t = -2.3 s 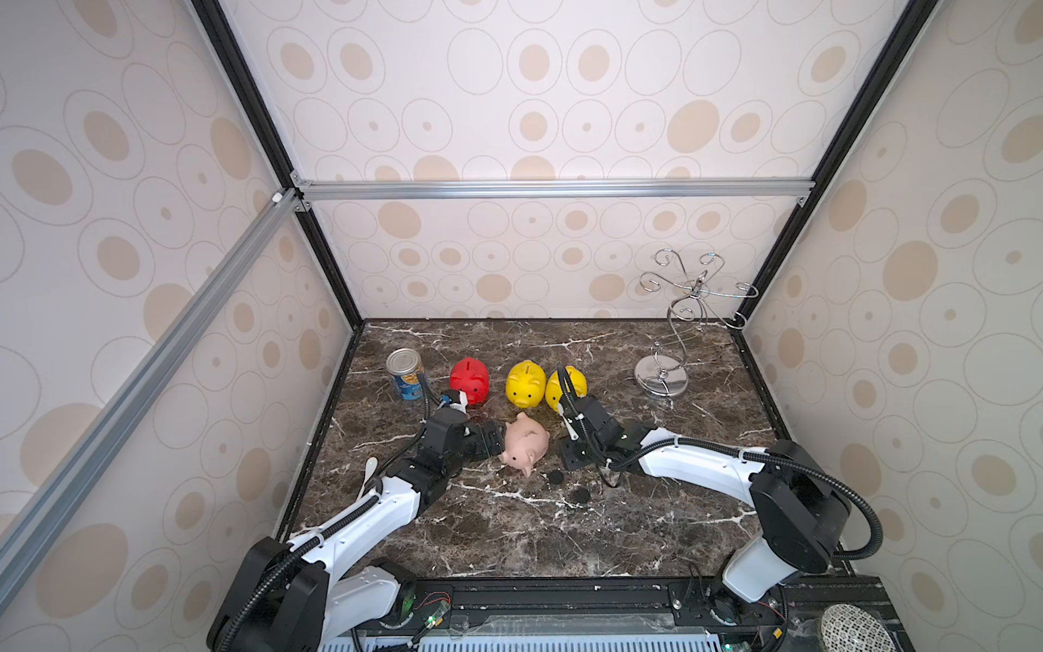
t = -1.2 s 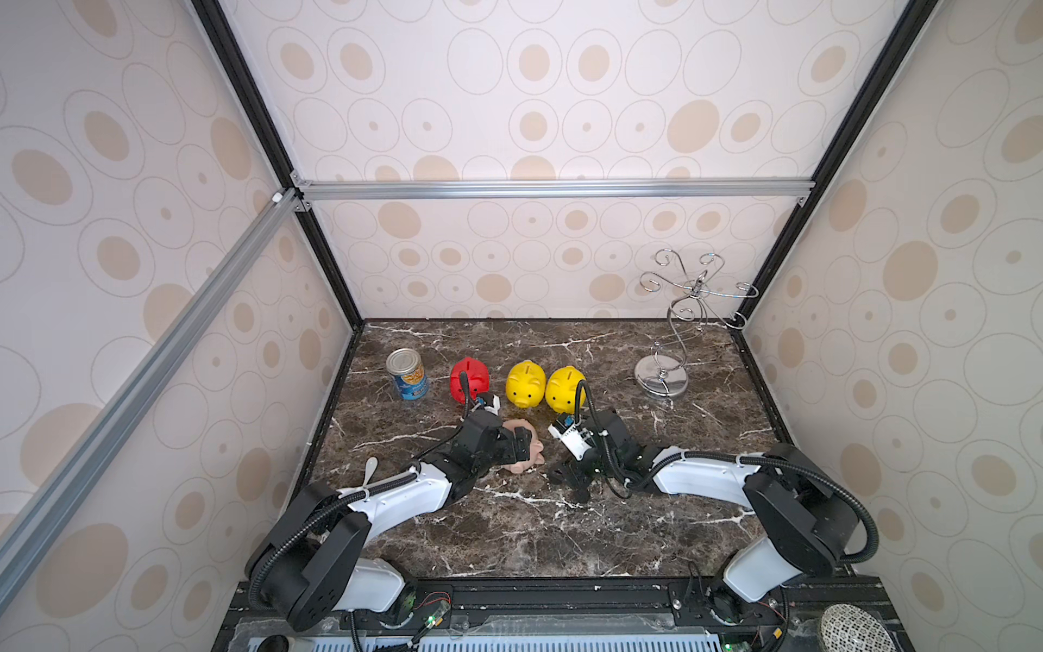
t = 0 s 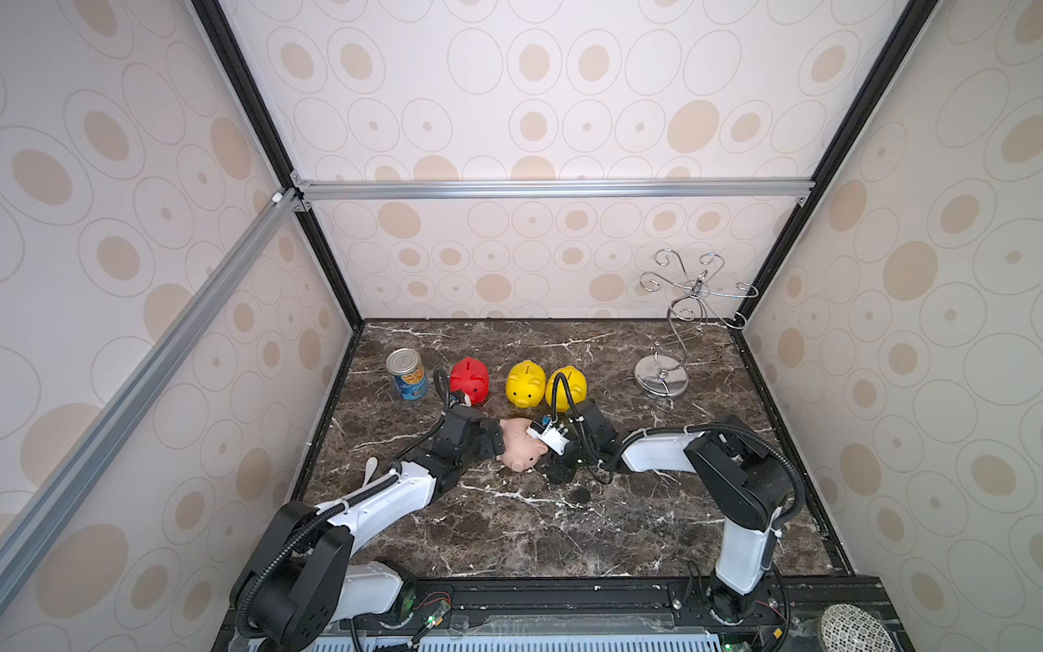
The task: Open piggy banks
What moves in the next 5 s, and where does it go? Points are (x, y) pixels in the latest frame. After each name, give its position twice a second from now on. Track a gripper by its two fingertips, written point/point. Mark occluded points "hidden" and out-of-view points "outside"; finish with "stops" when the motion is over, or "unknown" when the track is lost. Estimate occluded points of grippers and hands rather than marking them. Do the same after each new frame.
pink piggy bank: (521, 443) (520, 442) (517, 443) (516, 450) (517, 456) (529, 454) (540, 452) hidden hidden hidden (557, 432)
robot's left gripper: (468, 440)/(501, 430) (467, 438)/(500, 428) (459, 443)/(492, 432) (452, 443)/(485, 431) (455, 455)/(486, 444) (485, 453)/(515, 441) (467, 432)/(498, 415) (447, 442)/(478, 424) stops
robot's right gripper: (535, 467)/(538, 460) (537, 464)/(540, 459) (540, 460)/(542, 455) (535, 458)/(538, 452) (524, 465)/(533, 444) (549, 447)/(575, 428) (539, 457)/(578, 440) (523, 453)/(564, 444) (530, 458)/(569, 454) (536, 451)/(569, 449) (571, 434)/(606, 433)

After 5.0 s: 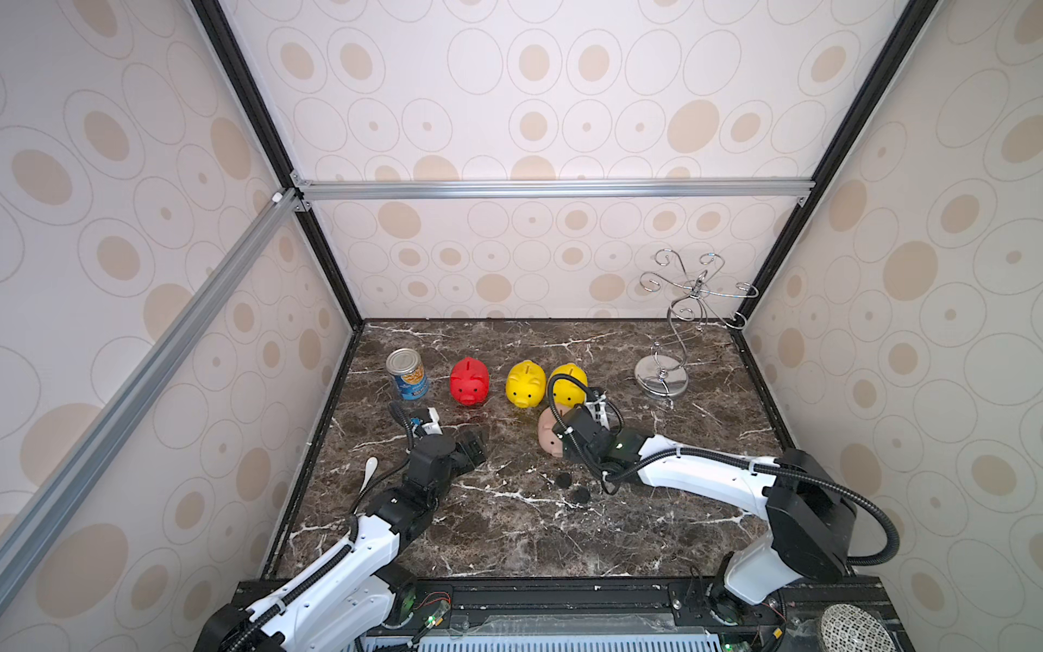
pink piggy bank: (557, 432) hidden hidden hidden hidden hidden (610, 403) (608, 397) stops
robot's right gripper: (571, 434)/(606, 433) (543, 425)/(584, 422) (544, 426)/(581, 427) (546, 426)/(582, 427) (552, 428)/(586, 429) (599, 423)/(632, 428) (597, 391)/(628, 395) (590, 389)/(627, 392) (544, 377)/(570, 371) (504, 373)/(532, 363) (507, 389)/(532, 378)

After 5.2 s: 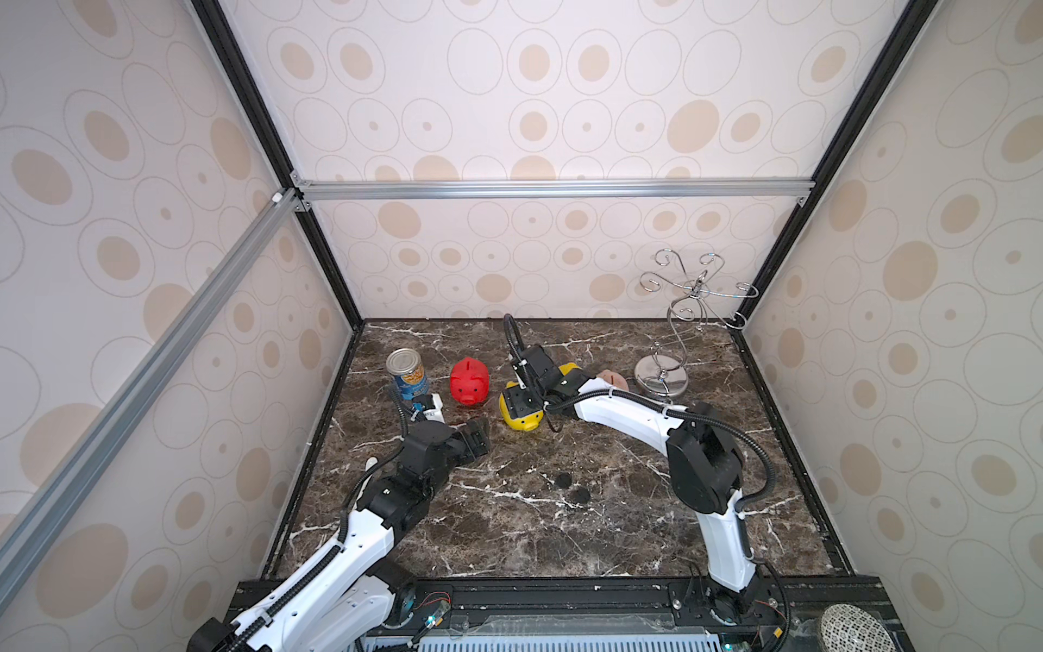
yellow piggy bank: (521, 406) (508, 419) (495, 424) (497, 429) (499, 434) (502, 441) (507, 451) stops
robot's left gripper: (451, 434)/(485, 420) (451, 433)/(486, 419) (441, 420)/(476, 404) (458, 413)/(488, 398) (479, 411)/(508, 402) (494, 429)/(523, 425) (470, 428)/(507, 421) (455, 434)/(492, 423) (453, 432)/(489, 419) (457, 432)/(492, 419) (439, 439)/(473, 421)
robot's right gripper: (506, 403)/(532, 393) (498, 424)/(527, 419) (485, 424)/(511, 421) (514, 418)/(536, 410) (529, 426)/(551, 418) (534, 437)/(551, 426) (522, 465)/(532, 449) (515, 459)/(521, 450) (516, 460)/(519, 454) (537, 480)/(544, 469) (511, 459)/(518, 447)

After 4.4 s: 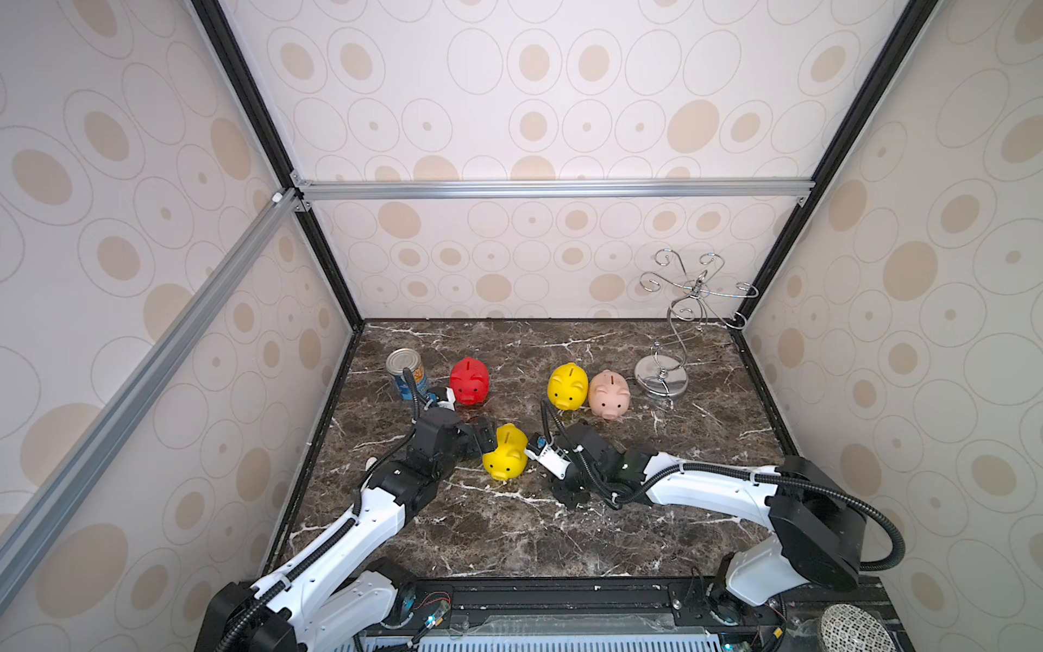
robot's left gripper: (458, 433)/(494, 421) (439, 439)/(473, 421) (438, 440)/(472, 421) (439, 440)/(473, 421) (447, 441)/(481, 424) (459, 445)/(493, 431) (474, 437)/(508, 427) (484, 436)/(519, 430) (491, 435)/(525, 430) stops
robot's right gripper: (542, 484)/(546, 475) (513, 459)/(520, 447) (512, 455)/(515, 448) (530, 471)/(533, 466) (549, 449)/(554, 443) (540, 426)/(551, 413) (562, 454)/(575, 447) (545, 471)/(549, 472) (535, 467)/(538, 469) stops

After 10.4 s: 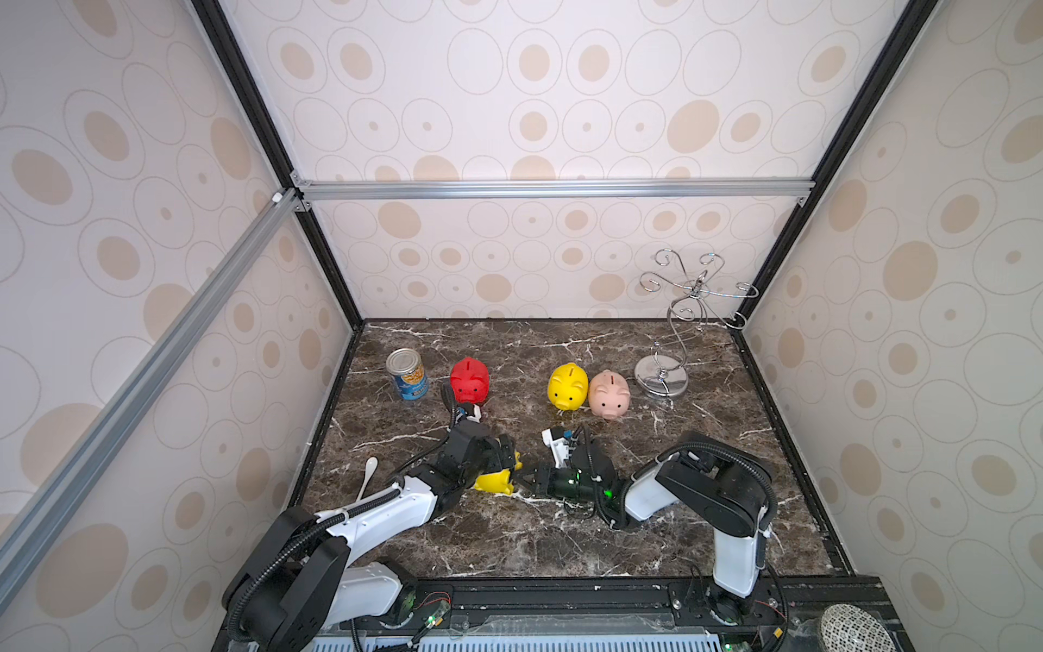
robot's left gripper: (479, 449)/(513, 440) (480, 449)/(514, 440) (483, 448)/(516, 439) (483, 448)/(515, 439) (484, 446)/(516, 438) (487, 443)/(518, 436) (491, 441)/(522, 437) (492, 440)/(524, 438) (496, 436)/(528, 434) stops

